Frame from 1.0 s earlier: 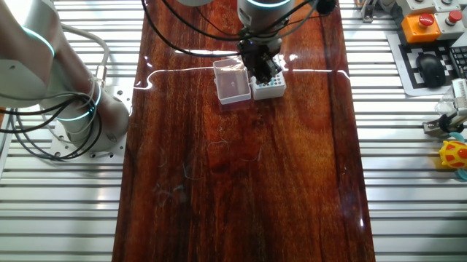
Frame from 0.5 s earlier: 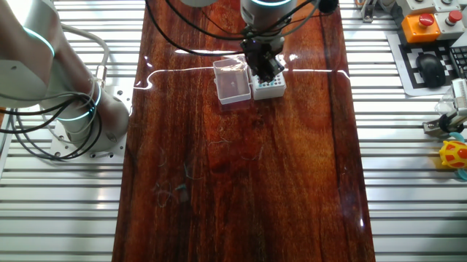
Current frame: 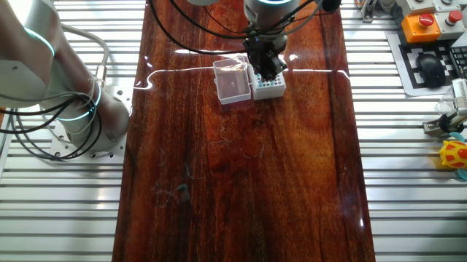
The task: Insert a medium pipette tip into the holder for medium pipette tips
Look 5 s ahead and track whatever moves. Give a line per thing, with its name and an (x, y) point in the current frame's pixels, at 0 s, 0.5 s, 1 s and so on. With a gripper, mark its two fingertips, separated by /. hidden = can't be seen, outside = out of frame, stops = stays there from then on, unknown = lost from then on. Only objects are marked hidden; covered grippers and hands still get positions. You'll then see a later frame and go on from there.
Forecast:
blue pipette tip: hidden hidden hidden hidden (267, 72) (270, 69) (273, 66) (274, 64) (274, 63) hidden hidden
gripper: (258, 74)/(263, 79) (260, 75)/(262, 77) (262, 75)/(263, 76) (264, 73)/(265, 74) (268, 70)/(269, 71) (272, 67)/(273, 68) (274, 64)/(275, 65) (275, 63)/(276, 64) (272, 62)/(280, 72) (271, 71)/(276, 76) (271, 70)/(279, 81)

